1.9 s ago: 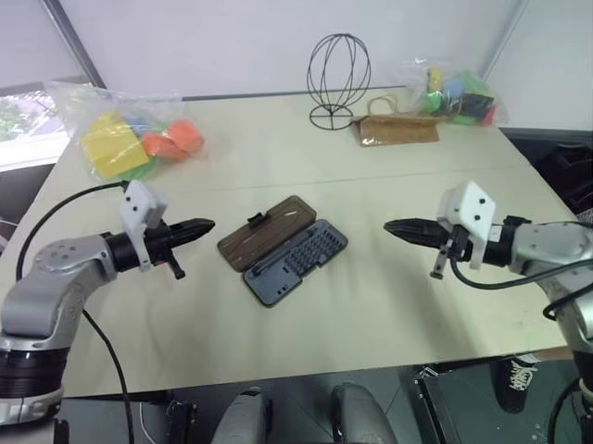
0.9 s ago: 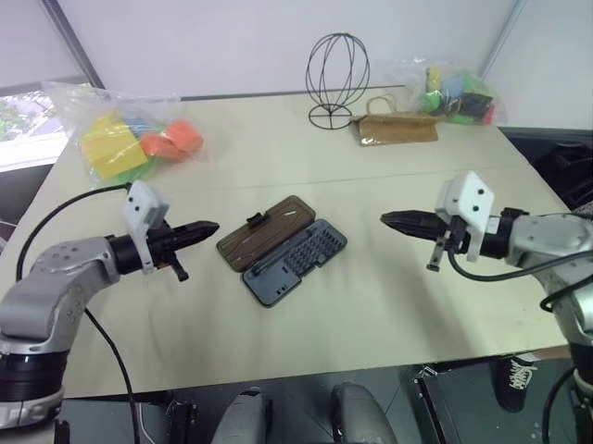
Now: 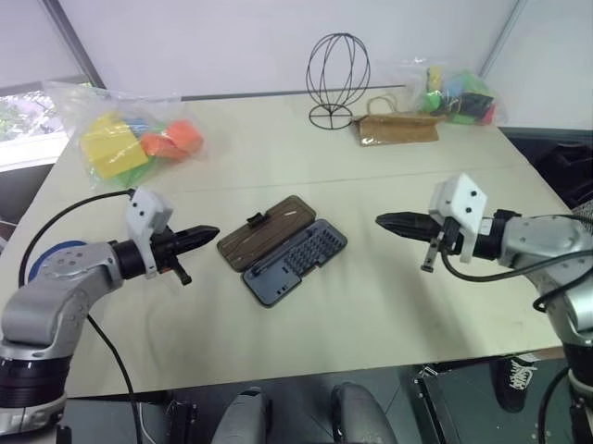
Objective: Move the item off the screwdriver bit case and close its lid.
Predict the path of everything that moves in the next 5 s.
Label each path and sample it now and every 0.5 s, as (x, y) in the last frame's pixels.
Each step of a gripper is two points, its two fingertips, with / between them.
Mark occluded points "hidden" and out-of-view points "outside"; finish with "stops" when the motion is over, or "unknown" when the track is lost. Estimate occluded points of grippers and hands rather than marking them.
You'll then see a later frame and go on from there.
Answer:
screwdriver bit case with brown lid: (282, 250) (282, 250) (282, 250) (282, 250) (280, 236) (284, 254) (298, 266) (315, 273) (321, 275) stops
left gripper: (219, 229)/(219, 232) (226, 232)/(226, 235) (233, 235)/(233, 237) (240, 239)/(241, 241) (236, 235)/(237, 237) (238, 238)/(238, 241) (256, 238)/(256, 240) (278, 235)/(278, 238) (281, 232)/(285, 238) (265, 227)/(279, 241) (250, 222)/(273, 244)

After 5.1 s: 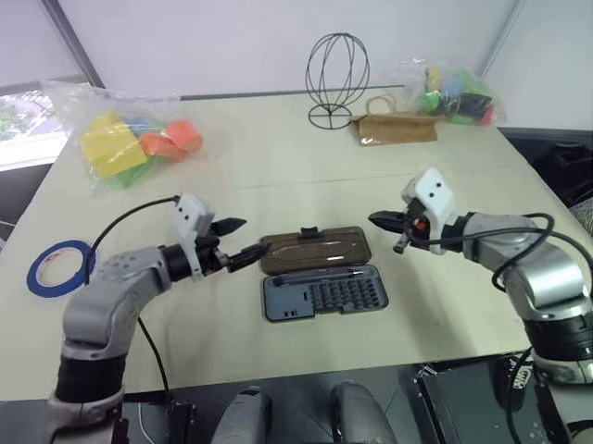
left gripper: (246, 221)/(271, 244) (244, 223)/(271, 247) (249, 221)/(275, 247) (247, 214)/(274, 240) (255, 222)/(278, 248) (267, 237)/(267, 240) (296, 286)/(296, 289) (292, 303)/(291, 306) (293, 306)/(293, 308) (296, 305)/(295, 309) (298, 308)/(297, 312)
right gripper: (369, 216)/(369, 219) (361, 215)/(361, 218) (358, 209)/(358, 212) (357, 210)/(357, 213) (368, 194)/(347, 223) (365, 197)/(343, 226) (366, 198)/(345, 227) (364, 203)/(347, 230) (363, 206)/(347, 235) (350, 211)/(339, 243) (341, 209)/(334, 241)

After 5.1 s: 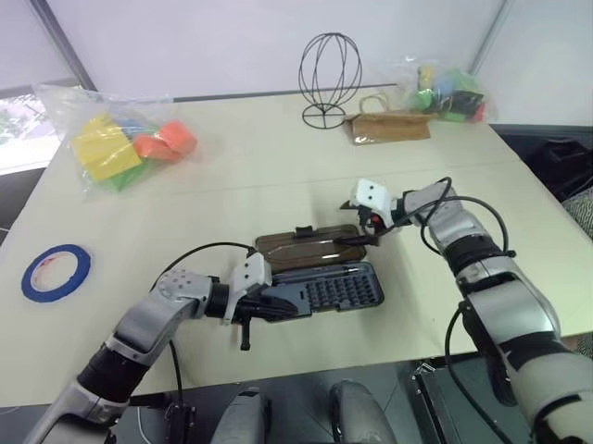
screwdriver bit case with brown lid: (317, 273) (315, 273) (315, 273) (315, 273) (310, 268) (301, 259) (298, 259) stops
left gripper: (298, 309)/(297, 313) (299, 310)/(298, 314) (299, 310)/(298, 314) (298, 307)/(297, 311) (293, 301)/(293, 305) (288, 298)/(288, 301) (279, 275)/(279, 277) (259, 224)/(259, 226) (231, 191)/(232, 194) (252, 227)/(252, 230) (260, 227)/(260, 229)
right gripper: (339, 208)/(333, 241) (338, 210)/(335, 241) (335, 205)/(331, 237) (334, 209)/(329, 233) (333, 218)/(331, 228) (335, 223)/(335, 227) (330, 221)/(330, 224) (321, 216)/(322, 219) (317, 210)/(318, 213) (316, 206)/(317, 211) (330, 196)/(330, 224)

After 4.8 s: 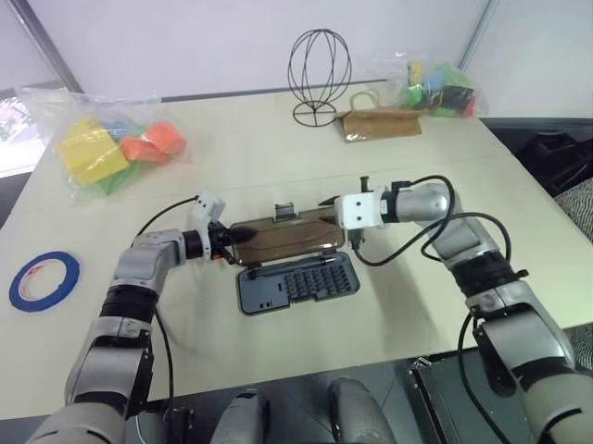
screwdriver bit case with brown lid: (293, 260) (296, 261) (306, 276) (307, 277) (308, 279) (306, 279) (305, 279) stops
left gripper: (257, 230)/(257, 233) (264, 221)/(264, 224) (272, 252)/(272, 254) (287, 247)/(287, 250) (301, 242)/(301, 245) (304, 248)/(304, 251) (305, 252)/(305, 254) (304, 253)/(303, 257) (305, 260)/(304, 263) (303, 265)/(302, 267) (302, 265)/(301, 268)
right gripper: (318, 204)/(319, 218) (349, 184)/(347, 232) (394, 200)/(380, 246) (357, 247)/(350, 272) (320, 295)/(320, 298) (315, 300)/(315, 303) (311, 302)/(311, 304) (303, 300)/(303, 302) (297, 297)/(297, 299) (298, 297)/(298, 300) (305, 294)/(305, 297)

